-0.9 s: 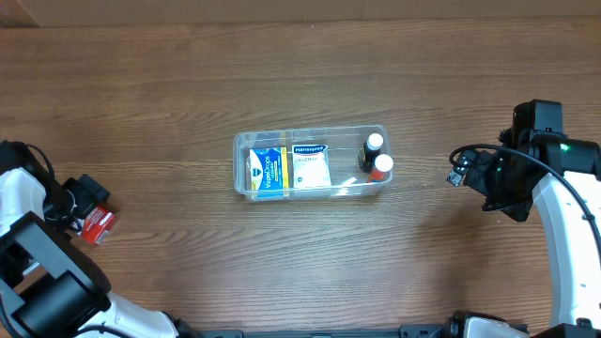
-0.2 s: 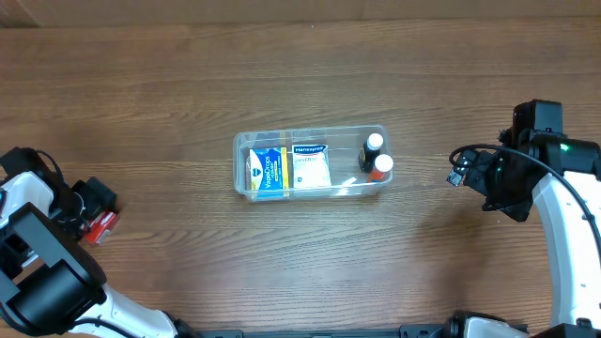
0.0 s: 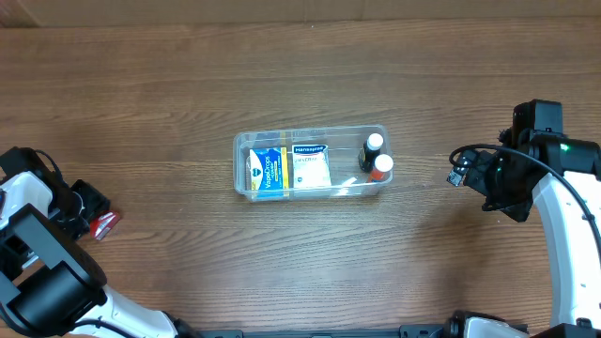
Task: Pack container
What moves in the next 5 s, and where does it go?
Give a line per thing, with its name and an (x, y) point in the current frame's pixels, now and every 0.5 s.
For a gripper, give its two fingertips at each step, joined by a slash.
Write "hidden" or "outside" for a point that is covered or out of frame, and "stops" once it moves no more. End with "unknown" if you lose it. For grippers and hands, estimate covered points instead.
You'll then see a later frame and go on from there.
red and white medicine packet: (98, 223) (109, 173) (251, 126) (330, 125) (344, 155) (343, 163) stops
robot's left gripper: (91, 228)/(107, 210) (104, 179)/(117, 167) (241, 124)/(259, 121) (323, 134)/(340, 132) (335, 152)/(351, 151) (326, 155)/(359, 154) (294, 132)/(335, 137) (101, 125)/(154, 98) (100, 135)/(152, 113) (106, 182)/(164, 167) (122, 234)/(179, 220)
robot's right gripper: (452, 179)/(497, 204) (452, 179)/(496, 204) (452, 179)/(496, 204) (451, 179)/(496, 204) (451, 179)/(496, 204) (451, 180)/(496, 204) (451, 179)/(496, 204) (432, 103)/(482, 115) (426, 85)/(478, 92) (439, 156)/(492, 162) (440, 198)/(493, 204)

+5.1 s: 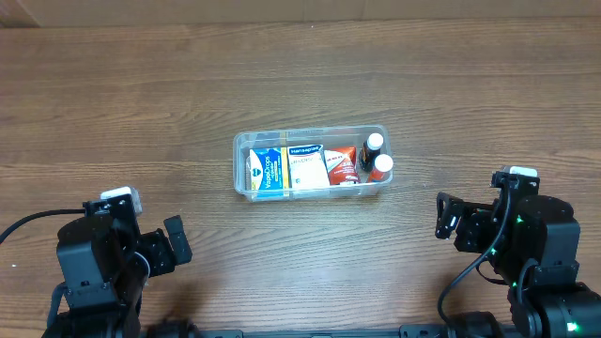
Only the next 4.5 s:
robot's left gripper: (122, 234)/(179, 220) (123, 234)/(179, 220) (123, 235)/(179, 221) (124, 235)/(180, 221) (124, 235)/(180, 221) (124, 237)/(180, 223) (140, 195)/(193, 191) (146, 202)/(197, 198) stops
robot's right gripper: (440, 198)/(493, 204) (445, 181)/(500, 184) (441, 182)/(495, 175) (424, 192)/(474, 187) stops

